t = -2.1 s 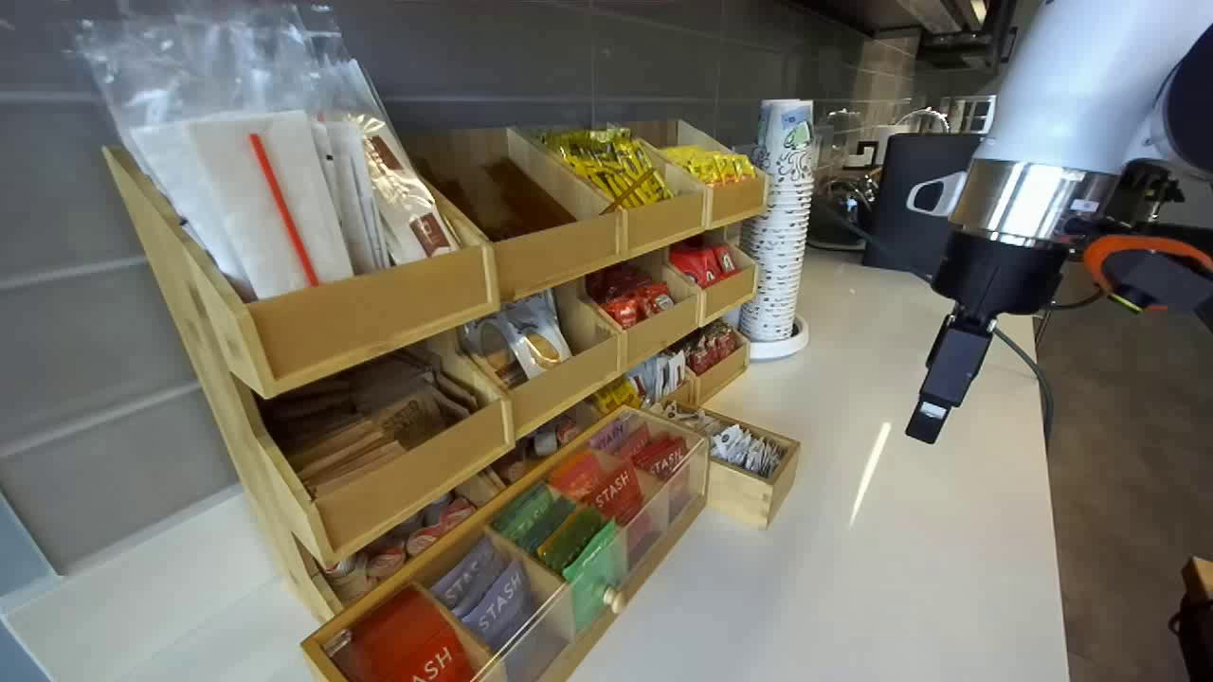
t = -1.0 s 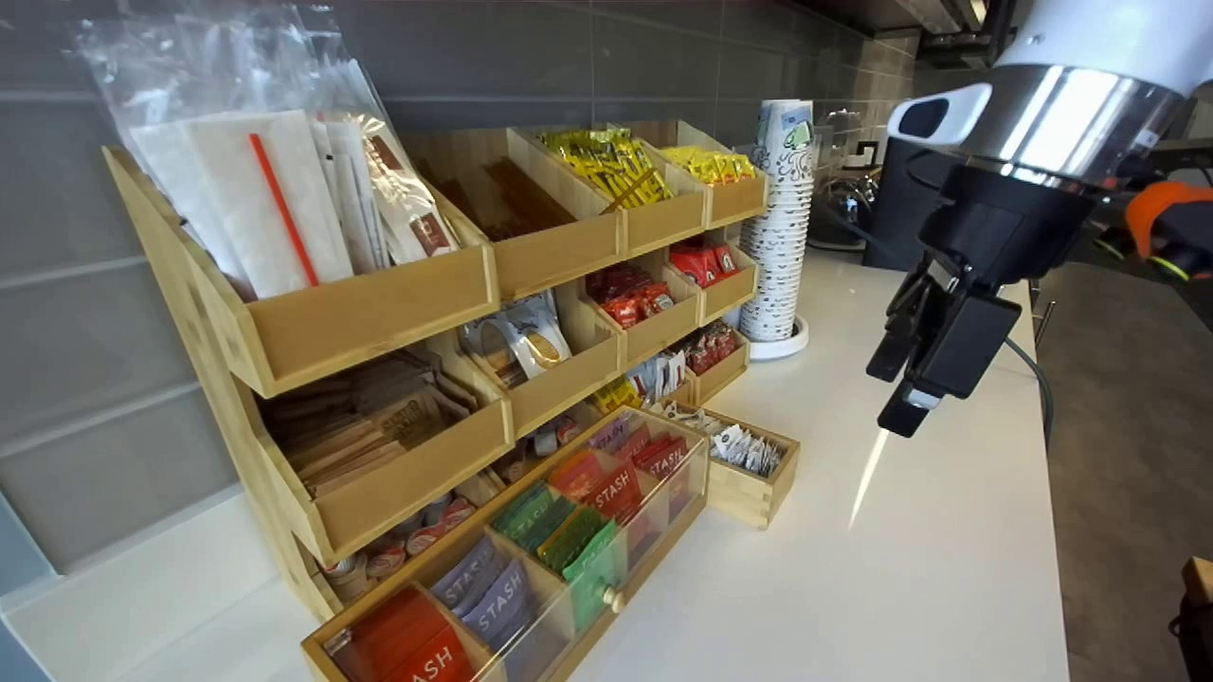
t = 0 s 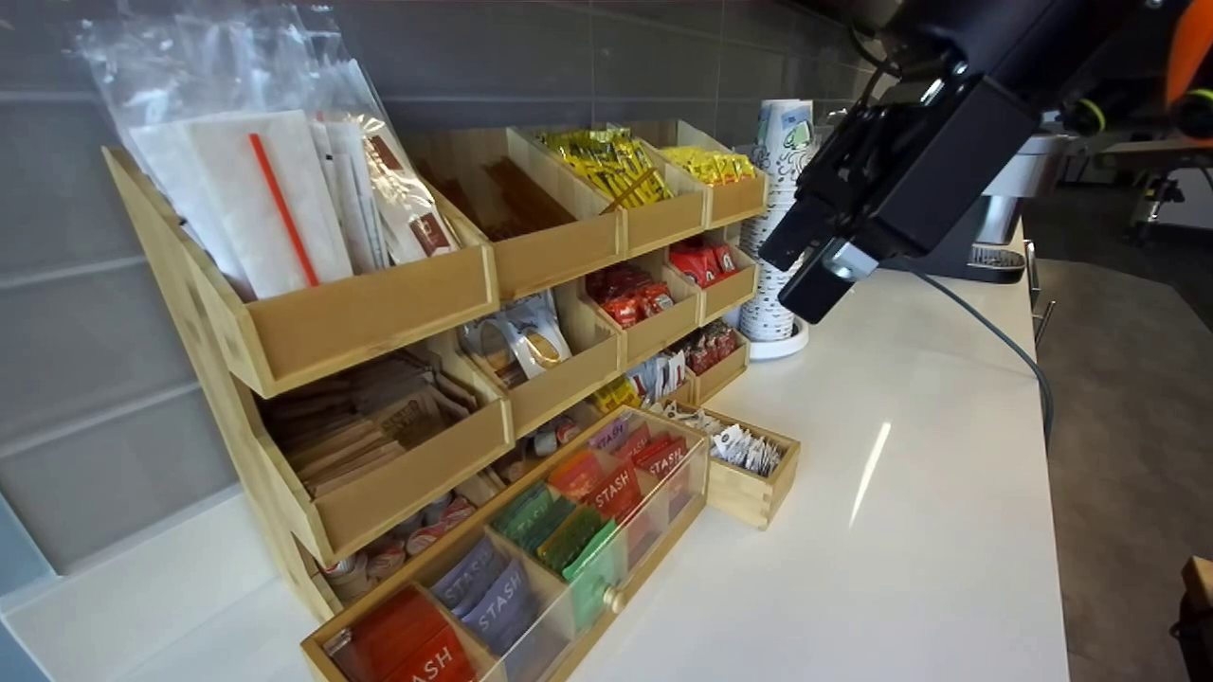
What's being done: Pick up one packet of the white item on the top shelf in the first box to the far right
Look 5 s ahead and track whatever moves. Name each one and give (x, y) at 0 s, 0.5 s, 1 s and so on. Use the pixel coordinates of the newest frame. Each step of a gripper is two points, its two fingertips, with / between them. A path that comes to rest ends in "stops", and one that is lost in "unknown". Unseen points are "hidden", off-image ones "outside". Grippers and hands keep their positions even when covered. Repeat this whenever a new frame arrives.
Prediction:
white packet with brown labels: (398, 191) (398, 191) (398, 191) (398, 191) (398, 191) (398, 191) (398, 191) (398, 191) (398, 191) (395, 185) (386, 153)
gripper: (772, 263)/(792, 309) (683, 145)/(689, 154) (537, 11)/outside (476, 66)/(416, 66) (464, 73)/(393, 70) (438, 85)/(363, 87) (447, 101)/(378, 109) (415, 120)/(349, 133) (379, 126)/(349, 132) (364, 124)/(364, 124) (354, 54)/(353, 54)

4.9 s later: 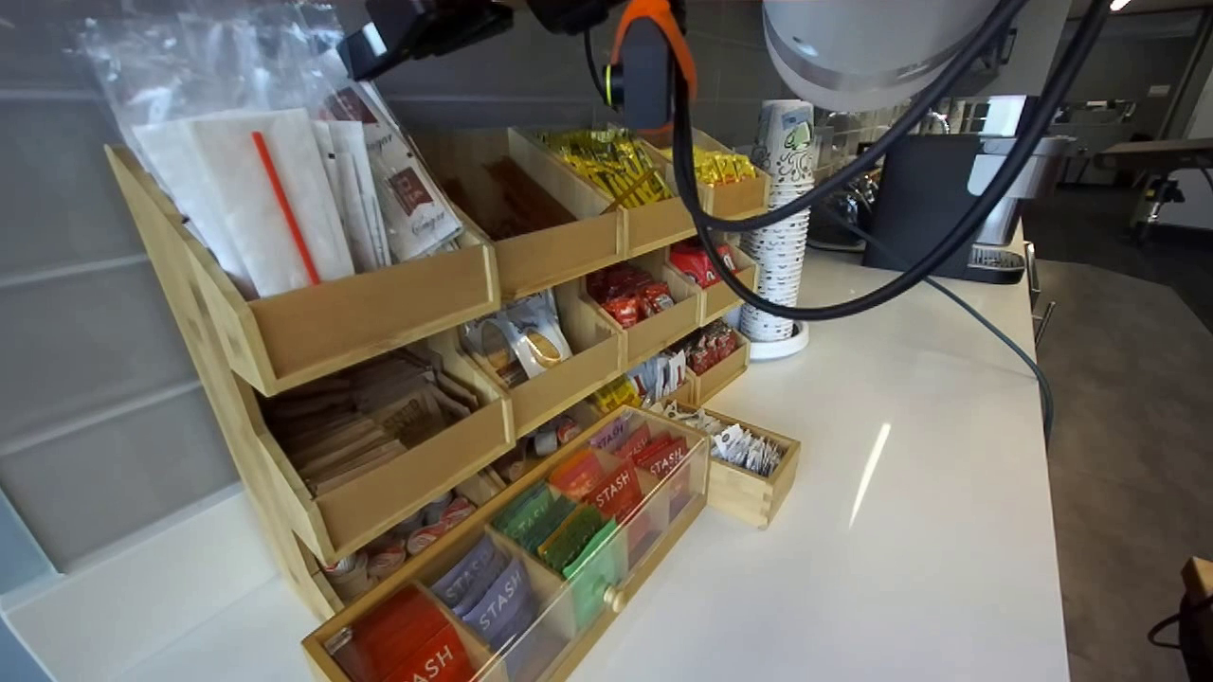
white packet with brown labels: (385, 155) (393, 135) (410, 122) (488, 154) (579, 219) (723, 368) (745, 389) (793, 490) (822, 593) (775, 644) (775, 644)
gripper: (351, 66)/(350, 66) (389, 12)/(388, 12) (400, 53)/(399, 52) (477, 97)/(477, 96) (569, 169)/(569, 169) (704, 317)/(704, 318) (722, 338)/(722, 339) (767, 460)/(768, 460) (804, 568)/(806, 570) (795, 583)/(849, 635) (794, 530)/(894, 626)

